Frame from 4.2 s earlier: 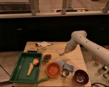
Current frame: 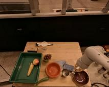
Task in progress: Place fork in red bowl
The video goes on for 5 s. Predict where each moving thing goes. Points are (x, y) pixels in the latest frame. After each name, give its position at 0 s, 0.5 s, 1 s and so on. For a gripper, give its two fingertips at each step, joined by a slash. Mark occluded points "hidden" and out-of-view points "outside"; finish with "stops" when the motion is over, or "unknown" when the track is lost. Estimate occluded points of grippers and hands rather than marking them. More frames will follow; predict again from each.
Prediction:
silver fork: (74, 72) (68, 71) (64, 71) (60, 70) (59, 69) (59, 67) (58, 67) (57, 66) (57, 66) (57, 66) (58, 67)
robot's right gripper: (77, 71)/(76, 70) (71, 69)/(70, 69) (66, 69)/(66, 68) (63, 68)/(62, 67) (62, 66)/(61, 66) (61, 65)/(60, 65) (60, 65)/(59, 64) (60, 64)/(59, 64) (59, 64)/(58, 64) (59, 64)/(58, 64) (59, 65)/(59, 65)

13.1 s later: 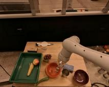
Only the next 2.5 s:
silver fork: (58, 67) (57, 67) (56, 68) (54, 68) (53, 69) (52, 69)
robot's right gripper: (60, 66)/(59, 65) (60, 66)/(59, 65) (58, 67)/(58, 66) (56, 67)/(55, 67) (56, 68)/(52, 67) (59, 70)/(48, 65)

